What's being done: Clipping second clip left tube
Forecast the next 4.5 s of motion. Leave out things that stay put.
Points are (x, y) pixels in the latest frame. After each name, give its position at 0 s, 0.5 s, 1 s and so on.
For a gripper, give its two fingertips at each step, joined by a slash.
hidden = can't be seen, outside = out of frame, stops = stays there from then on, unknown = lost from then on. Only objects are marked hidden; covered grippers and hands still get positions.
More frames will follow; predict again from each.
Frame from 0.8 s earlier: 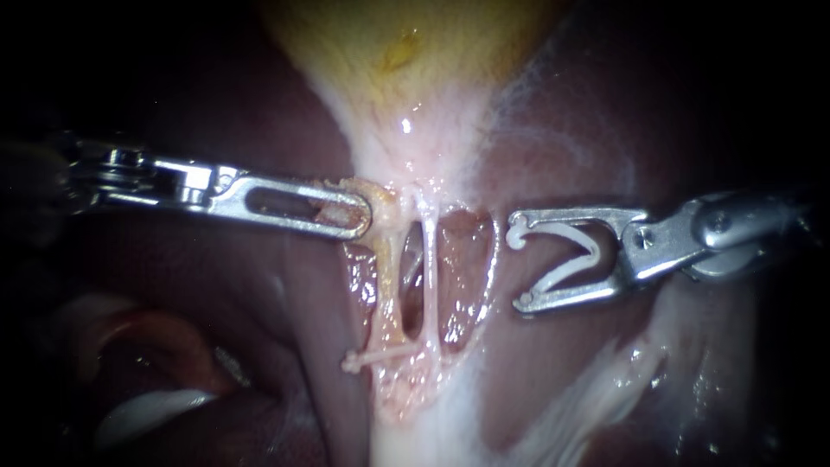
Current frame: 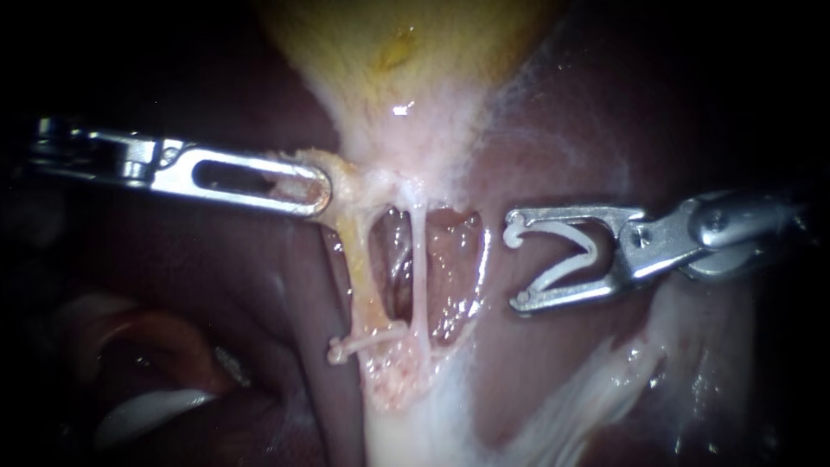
white surgical clip: (551, 258) (516, 269) (481, 279) (437, 294) (411, 302) (389, 318) (370, 331) (366, 333) (362, 335) (359, 336)
left gripper: (329, 192)/(323, 187) (329, 193)/(322, 188) (328, 195)/(322, 189) (332, 201)/(326, 196) (335, 206)/(328, 201) stops
right gripper: (506, 215)/(512, 306) (473, 226)/(477, 314) (440, 236)/(441, 322) (399, 257)/(401, 339) (375, 267)/(373, 344) (351, 286)/(353, 362) (331, 303)/(336, 376) (327, 311)/(330, 368) (323, 319)/(324, 360) (319, 326)/(319, 354)

